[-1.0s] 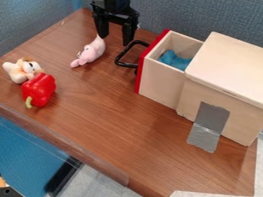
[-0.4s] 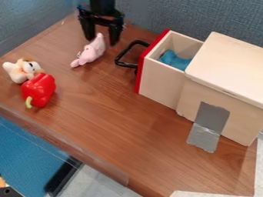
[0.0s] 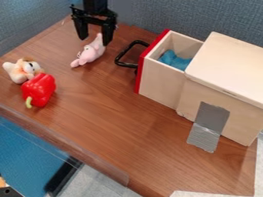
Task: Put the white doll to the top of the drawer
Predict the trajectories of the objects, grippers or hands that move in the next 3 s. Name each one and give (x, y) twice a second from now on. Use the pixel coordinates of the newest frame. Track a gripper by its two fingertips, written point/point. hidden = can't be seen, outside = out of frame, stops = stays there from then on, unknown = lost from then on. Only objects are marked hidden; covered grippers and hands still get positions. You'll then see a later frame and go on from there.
pink plush doll: (90, 52) (90, 52) (88, 53) (110, 35) (158, 19) (192, 37) (227, 56)
black robot gripper: (83, 39)/(106, 45) (77, 53)/(97, 59) (79, 57)/(93, 62) (100, 36)/(115, 41) (147, 18)/(164, 25) (181, 37)/(200, 46) (215, 55)/(235, 68)

